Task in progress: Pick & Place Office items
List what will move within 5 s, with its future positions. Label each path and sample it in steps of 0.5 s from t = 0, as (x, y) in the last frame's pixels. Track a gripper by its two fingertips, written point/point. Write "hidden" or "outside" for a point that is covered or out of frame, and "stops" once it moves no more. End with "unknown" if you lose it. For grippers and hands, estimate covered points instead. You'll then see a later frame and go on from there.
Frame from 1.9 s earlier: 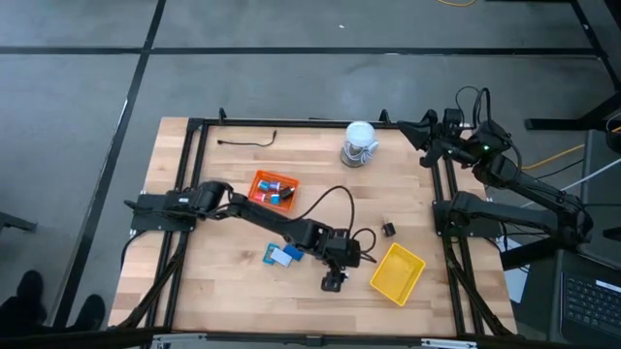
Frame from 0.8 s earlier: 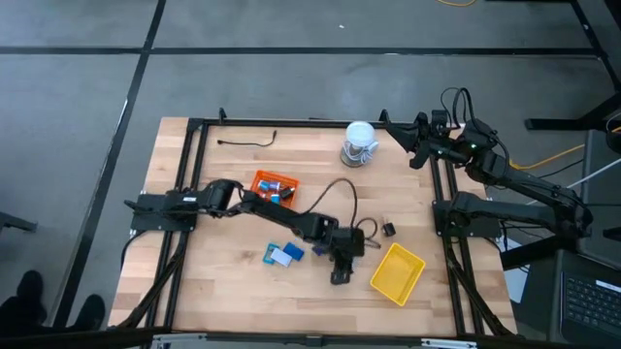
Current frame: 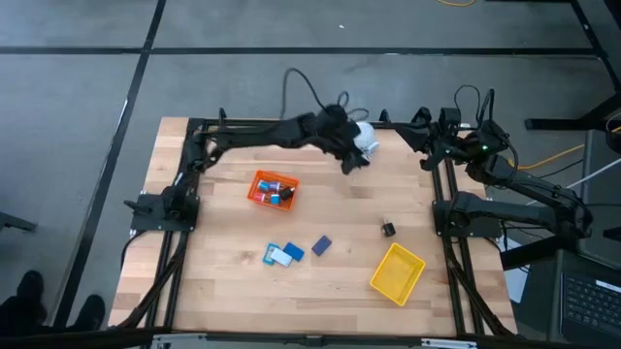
robot's left gripper: (367, 160)/(369, 165) (299, 174)/(302, 179) (261, 179)/(265, 183) (272, 189)/(275, 193) (295, 172)/(299, 184) (332, 170)/(328, 185) (348, 170)/(346, 183) (307, 80)/(311, 94) (276, 70)/(280, 85) (283, 90)/(285, 103) (285, 83)/(287, 96)
robot's right gripper: (393, 125)/(393, 124) (394, 129)/(393, 127) (394, 120)/(394, 119) (394, 113)/(394, 113) (392, 114)/(392, 113) (396, 108)/(396, 108) (390, 124)/(391, 123) (378, 145)/(378, 144) (362, 217)/(368, 214) (382, 238)/(396, 234) (379, 237)/(390, 232)

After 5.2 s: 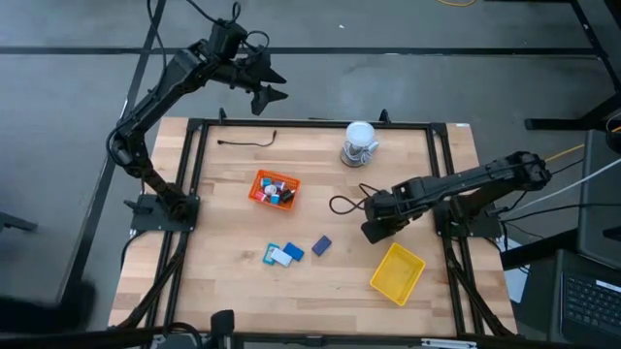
black plug adapter: hidden (388, 229) hidden hidden (389, 229) (389, 229) (386, 227) (375, 207) (347, 124) (337, 60) (346, 39)
robot's left gripper: (285, 83)/(287, 97) (285, 83)/(288, 96) (285, 83)/(288, 97) (285, 83)/(287, 97) (285, 84)/(287, 97) (284, 86)/(286, 99) (284, 85)/(286, 99) (285, 83)/(288, 96) (291, 73)/(296, 85) (305, 27)/(312, 42) (331, 39)/(337, 61)
robot's right gripper: (378, 234)/(388, 229) (385, 231)/(395, 227) (388, 235)/(405, 229) (386, 235)/(402, 231) (379, 229)/(394, 227) (380, 229)/(395, 226) (383, 231)/(395, 228) (365, 218)/(373, 216) (318, 116)/(322, 116) (341, 46)/(342, 46) (349, 29)/(347, 28)

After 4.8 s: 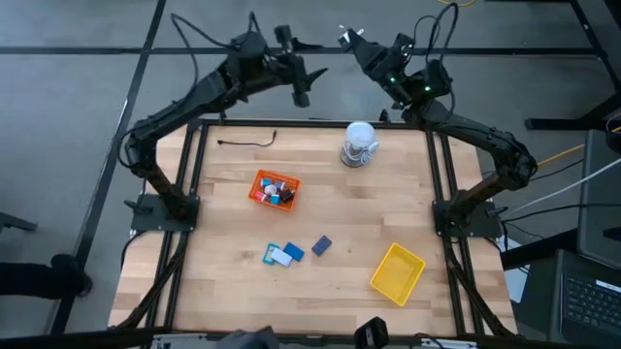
black plug adapter: (347, 39) (343, 40) (335, 47) (334, 45) (321, 35) (297, 37) (270, 105) (279, 151) (281, 178) (279, 180) hidden
robot's left gripper: (320, 45)/(325, 66) (327, 26)/(337, 48) (335, 35)/(344, 58) (331, 30)/(340, 49) (332, 33)/(338, 46) (285, 17)/(292, 29) (268, 104)/(269, 112) (276, 154)/(278, 161) (284, 172)/(286, 179) (276, 176)/(279, 183) (274, 188)/(277, 194)
robot's right gripper: (350, 30)/(348, 29) (345, 33)/(343, 31) (335, 39)/(333, 38) (336, 37)/(334, 37) (336, 37)/(334, 37) (340, 34)/(341, 36) (348, 106)/(356, 103) (360, 124)/(367, 120) (350, 151)/(355, 147) (374, 163)/(379, 160) (376, 162)/(381, 159)

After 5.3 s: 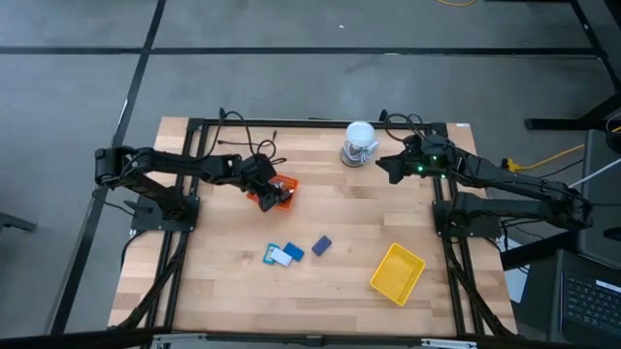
robot's left gripper: (272, 189)/(276, 195) (277, 181)/(285, 193) (301, 161)/(309, 174) (307, 163)/(314, 175) (284, 180)/(293, 190) (251, 156)/(257, 170) (230, 176)/(232, 190) (243, 205)/(241, 214) (244, 210)/(243, 220) (243, 202)/(244, 211) (243, 200)/(244, 209)
robot's right gripper: (376, 162)/(380, 160) (377, 161)/(381, 159) (372, 170)/(377, 168) (341, 192)/(339, 189) (326, 239)/(320, 233) (313, 226)/(311, 222) (307, 220)/(308, 215) (313, 229)/(314, 223) (312, 245)/(308, 237) (326, 248)/(320, 239) (325, 246)/(316, 234)

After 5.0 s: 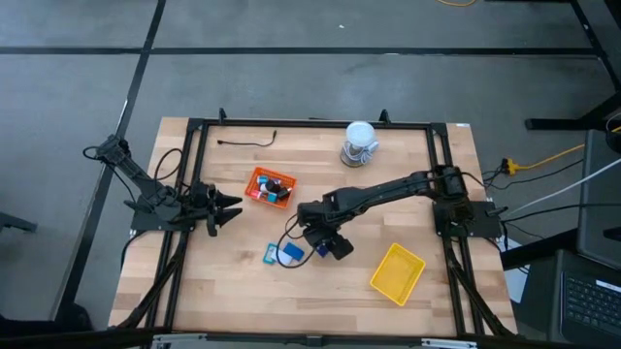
robot's right gripper: (325, 247)/(317, 235) (328, 262)/(319, 251) (323, 259)/(316, 247) (326, 259)/(319, 247) (321, 257)/(315, 245) (322, 254)/(315, 242) (328, 251)/(323, 239) (322, 245)/(321, 236) (357, 260)/(358, 251) (384, 262)/(390, 256) (384, 268)/(390, 264)

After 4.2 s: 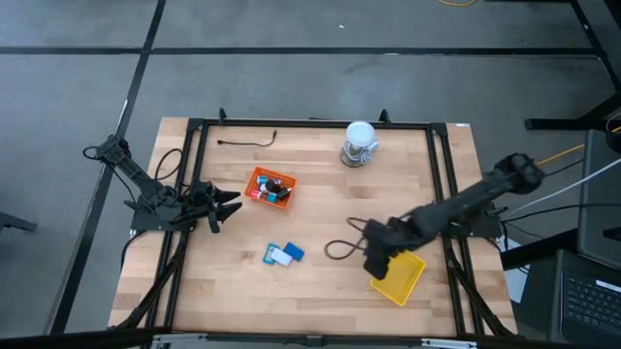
robot's right gripper: (370, 260)/(374, 252) (386, 270)/(392, 265) (382, 258)/(389, 253) (395, 264)/(401, 258) (395, 269)/(401, 264) (378, 270)/(391, 264) (326, 230)/(330, 225) (286, 246)/(290, 235) (291, 260)/(295, 251) (305, 258)/(310, 248) (309, 231)/(315, 221)

